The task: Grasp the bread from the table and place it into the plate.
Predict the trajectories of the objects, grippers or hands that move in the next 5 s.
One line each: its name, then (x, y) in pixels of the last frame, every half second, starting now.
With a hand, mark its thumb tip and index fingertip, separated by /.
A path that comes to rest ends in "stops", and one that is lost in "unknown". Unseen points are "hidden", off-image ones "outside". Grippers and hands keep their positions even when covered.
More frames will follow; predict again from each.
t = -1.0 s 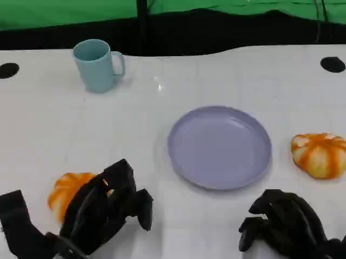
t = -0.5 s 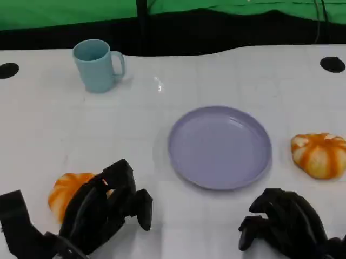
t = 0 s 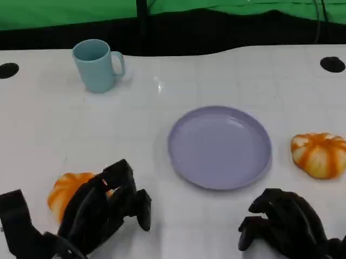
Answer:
orange striped bread roll: (81, 199) (81, 199) (81, 199) (81, 199) (81, 197) (82, 195) (87, 188) (106, 169) (134, 144) (159, 129) (181, 131)
left robot hand: (146, 230)/(133, 195) (138, 205)/(152, 168) (96, 209)/(122, 150) (85, 219)/(113, 158) (88, 217)/(110, 167) (94, 212)/(110, 173) (106, 205)/(114, 170) (127, 188)/(133, 155) (155, 165)/(161, 131) (178, 151)/(186, 117) (196, 152)/(208, 119)

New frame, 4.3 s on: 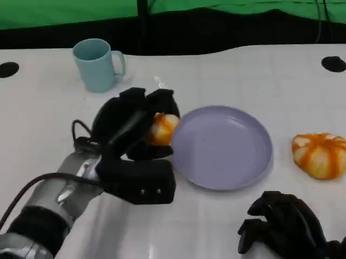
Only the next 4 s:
orange striped bread roll: (150, 128) (172, 130) (194, 132) (212, 135) (210, 143) (209, 151) (208, 156) stops
left robot hand: (171, 151)/(178, 117) (189, 152)/(199, 118) (206, 153)/(220, 120) (218, 154)/(235, 120) (209, 156)/(223, 116) (201, 158)/(211, 112) (186, 175)/(190, 132) (165, 210)/(157, 180) (155, 230)/(138, 197)

